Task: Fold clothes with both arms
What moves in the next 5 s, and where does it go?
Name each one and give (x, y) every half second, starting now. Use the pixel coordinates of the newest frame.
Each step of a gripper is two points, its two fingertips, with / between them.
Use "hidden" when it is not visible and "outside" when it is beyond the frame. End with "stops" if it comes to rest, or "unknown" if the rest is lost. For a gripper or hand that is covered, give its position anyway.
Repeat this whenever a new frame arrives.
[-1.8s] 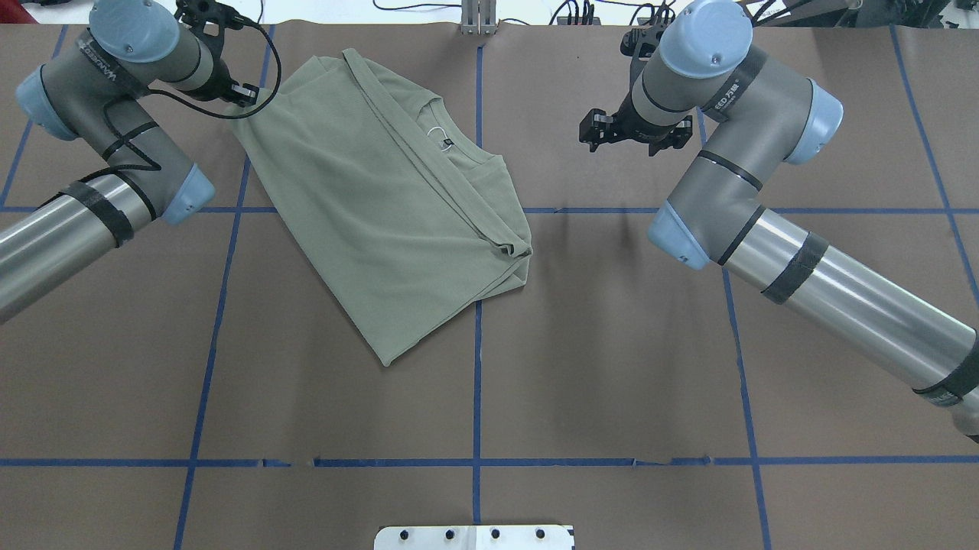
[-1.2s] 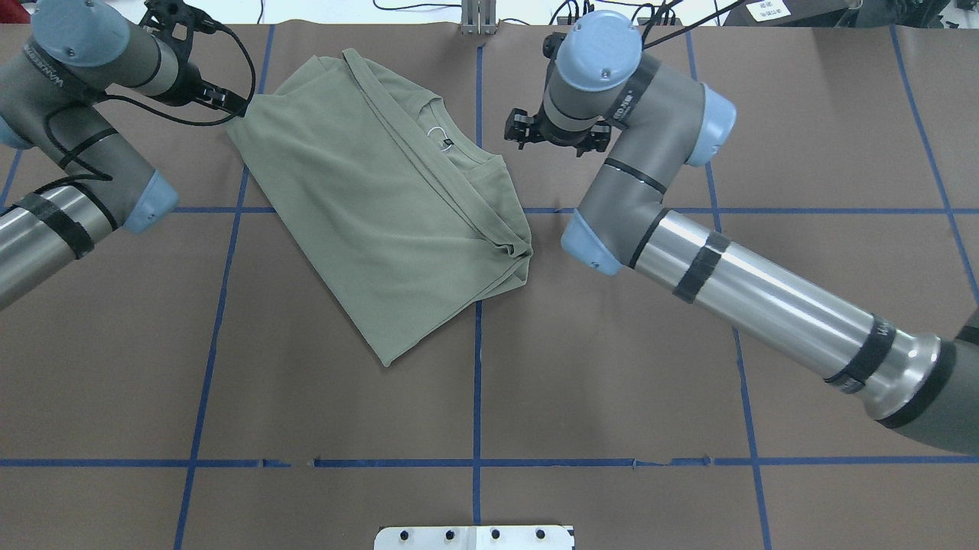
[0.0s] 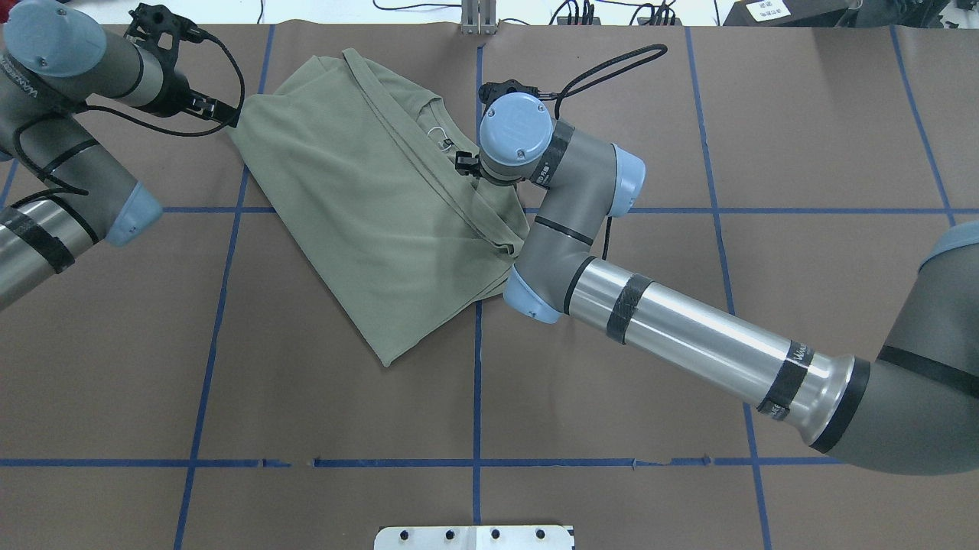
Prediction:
olive green T-shirt: (390, 202) (390, 202) (390, 202) (409, 212) (455, 242) (481, 258) stops
robot's right gripper: (479, 174)/(515, 177) (482, 175)/(512, 178) (494, 175)/(496, 175) (523, 197)/(525, 197) (573, 265)/(575, 265) (596, 308)/(599, 308) (568, 309)/(617, 308) (523, 317)/(583, 307) (531, 357)/(588, 337) (540, 383)/(581, 364) (544, 391)/(579, 374)

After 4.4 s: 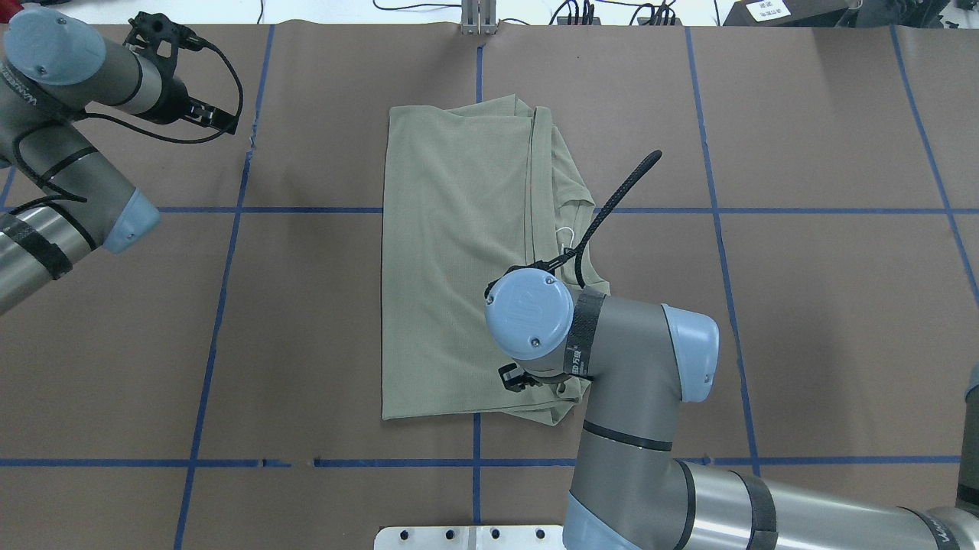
robot's right gripper: (538, 380)/(582, 360) (543, 391)/(579, 373) (564, 382)/(569, 380) (603, 386)/(605, 385) (602, 427)/(617, 423) (563, 380)/(622, 367) (547, 271)/(607, 257) (541, 249)/(595, 235) (552, 254)/(604, 240) (595, 248)/(646, 228) (642, 231)/(693, 208)

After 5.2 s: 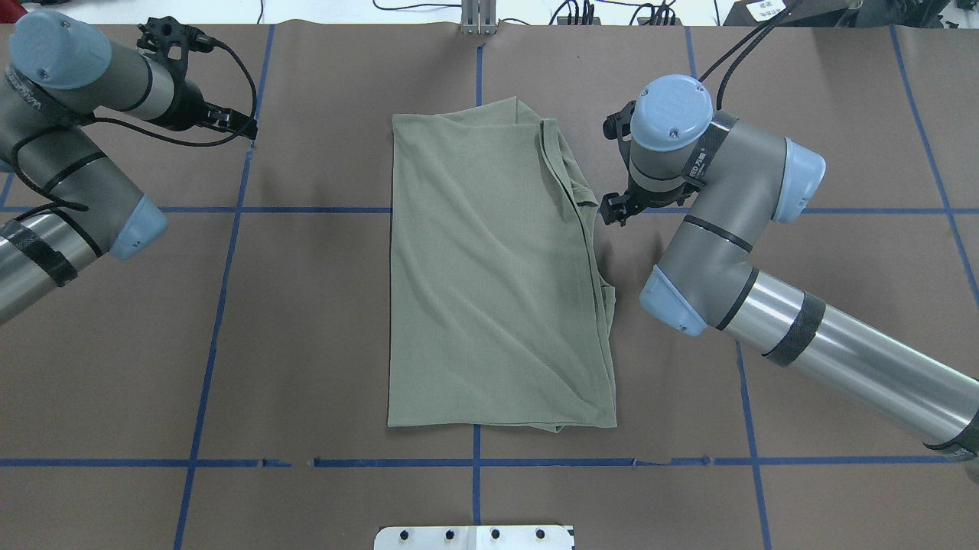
robot's left gripper: (205, 120)/(254, 133) (269, 165)/(317, 164) (284, 197)/(333, 193) (285, 200)/(334, 196) (285, 201)/(333, 198) (286, 201)/(334, 198) (304, 222)/(353, 216) (326, 306)/(376, 294) (350, 414)/(403, 399) (374, 436)/(425, 422) (389, 425)/(435, 413)
robot's right gripper: (623, 221)/(675, 203) (574, 210)/(629, 205) (544, 194)/(596, 186) (549, 192)/(599, 180) (565, 188)/(614, 173) (613, 181)/(661, 158) (600, 187)/(653, 175) (580, 277)/(635, 282) (580, 367)/(634, 378) (583, 379)/(638, 389) (585, 379)/(640, 389)

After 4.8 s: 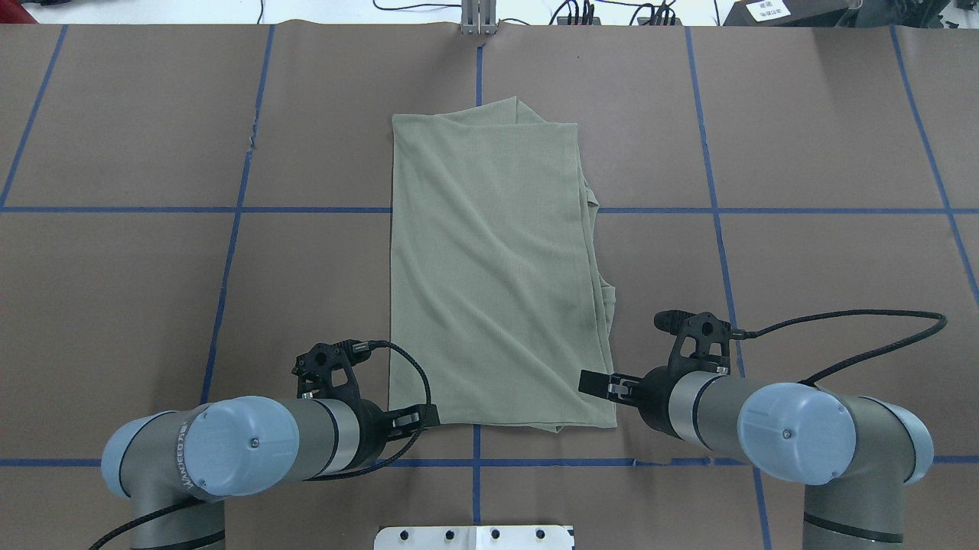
robot's left gripper: (383, 431)/(430, 419) (388, 411)/(432, 400) (381, 408)/(425, 398) (385, 409)/(425, 400) (389, 411)/(422, 404) (394, 410)/(422, 405) (412, 409)/(413, 409) (418, 408)/(419, 408) stops
robot's right gripper: (584, 379)/(639, 389) (586, 379)/(641, 389) (586, 379)/(640, 389) (586, 379)/(640, 389) (586, 378)/(641, 389) (586, 378)/(641, 389) (586, 378)/(640, 392) (573, 370)/(619, 408) (553, 387)/(597, 428) (553, 391)/(597, 431) (547, 392)/(587, 428)

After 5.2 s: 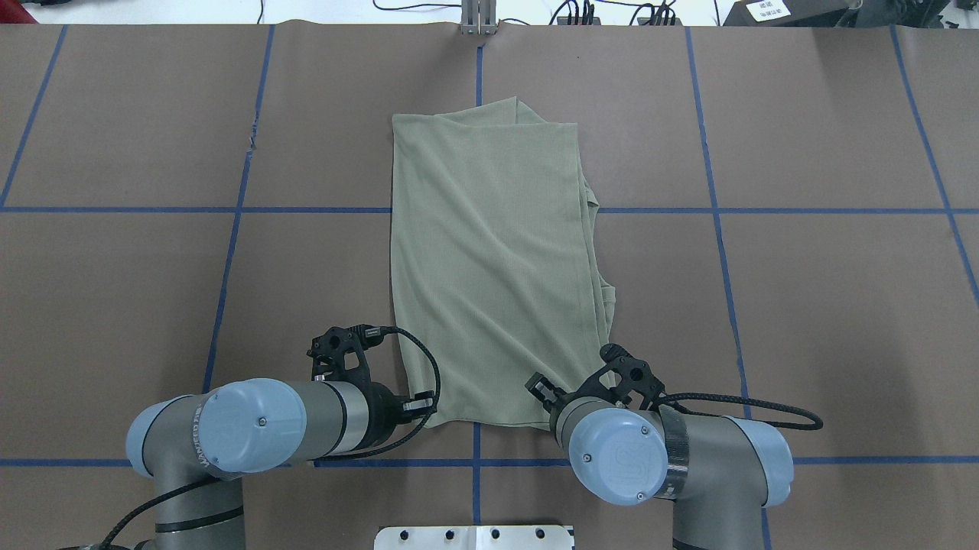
olive green T-shirt: (496, 270) (496, 270) (496, 270) (496, 278) (492, 303) (487, 303) (487, 286) (487, 278) (486, 271) stops
robot's left gripper: (423, 407)/(424, 407) (423, 407)/(424, 407) (424, 407)/(425, 407) (430, 416)/(431, 416) (421, 443)/(422, 443) (397, 411)/(399, 410) (384, 315)/(385, 315) (378, 269)/(380, 269) (392, 251)/(393, 251) (386, 222)/(387, 222) (389, 218)/(401, 217)
robot's right gripper: (544, 392)/(584, 427) (544, 393)/(576, 424) (554, 405)/(556, 408) (545, 393)/(546, 395) (563, 397)/(565, 400) (568, 390)/(571, 392) (547, 311)/(549, 314) (538, 254)/(540, 256) (526, 222)/(528, 224) (525, 204)/(527, 206) (524, 206)/(527, 208)

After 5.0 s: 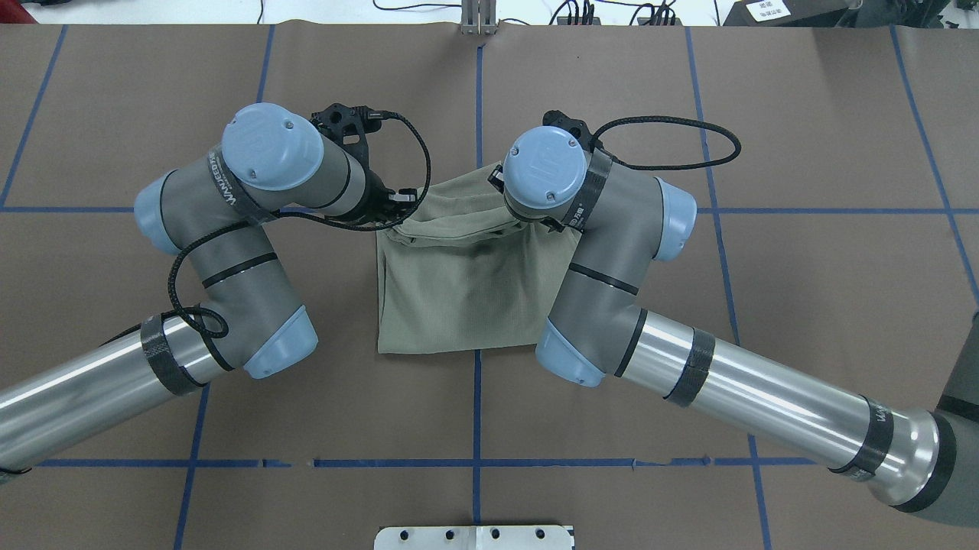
robot's left gripper: (389, 218)/(400, 217) (366, 210)/(409, 208) (347, 195)/(402, 196) (346, 196)/(400, 197) (346, 197)/(399, 197) (346, 197)/(400, 198) (366, 239)/(420, 239) (371, 256)/(424, 256) (356, 235)/(408, 233) (323, 170)/(374, 168) (321, 153)/(372, 152)
robot's right gripper: (524, 206)/(527, 208) (492, 202)/(530, 221) (465, 245)/(521, 256) (476, 241)/(529, 242) (513, 196)/(565, 194) (554, 129)/(607, 126) (556, 101)/(611, 99) (559, 102)/(614, 101) (563, 105)/(617, 104) (565, 106)/(620, 105) (570, 112)/(624, 110)

